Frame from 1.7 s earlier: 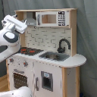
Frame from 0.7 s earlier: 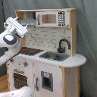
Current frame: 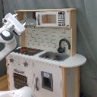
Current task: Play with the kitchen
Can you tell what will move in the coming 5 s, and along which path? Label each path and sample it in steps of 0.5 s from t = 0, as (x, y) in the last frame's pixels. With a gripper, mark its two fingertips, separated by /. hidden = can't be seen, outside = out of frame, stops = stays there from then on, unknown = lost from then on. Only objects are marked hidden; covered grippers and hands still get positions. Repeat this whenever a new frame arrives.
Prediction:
gripper: (18, 15)/(25, 22) (17, 13)/(23, 20) (16, 13)/(22, 20) (16, 14)/(21, 22) (18, 17)/(22, 26) (23, 19)/(26, 28) (31, 19)/(33, 28) (35, 19)/(37, 28) (36, 17)/(38, 26) (38, 21)/(38, 21) (41, 19)/(41, 19)

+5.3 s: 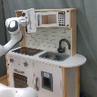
white toy microwave door: (52, 19) (53, 20) (53, 20) (54, 20) (54, 20) (55, 21) stops
gripper: (41, 20)/(41, 20) (43, 20)/(43, 20) (44, 21)/(44, 21) (44, 22)/(44, 22) (44, 22)/(44, 22) (45, 23)/(45, 23) (45, 22)/(45, 22) (43, 17)/(45, 27) (37, 18)/(39, 28) (27, 18)/(30, 28) (21, 18)/(25, 27)

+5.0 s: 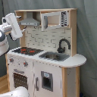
gripper: (21, 18)/(25, 27) (14, 20)/(19, 28) (7, 25)/(13, 32) outside/(6, 37) outside/(0, 44) outside outside outside outside/(0, 63) outside/(3, 64) (1, 62)/(7, 66)

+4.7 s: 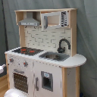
gripper: outside/(4, 64) (3, 63)/(8, 66) (7, 64)/(13, 67) (10, 64)/(16, 67) (13, 63)/(19, 66) (16, 62)/(22, 64) (19, 62)/(25, 64) (21, 64)/(28, 66) (22, 65)/(29, 67) (21, 64)/(28, 65) (22, 64)/(29, 66)

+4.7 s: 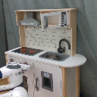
gripper: (21, 64)/(28, 65) (22, 64)/(29, 65) (25, 64)/(25, 64) stops

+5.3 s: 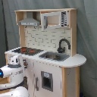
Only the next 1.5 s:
gripper: (25, 64)/(25, 64) (22, 60)/(25, 68) (18, 60)/(21, 68) (16, 61)/(19, 69)

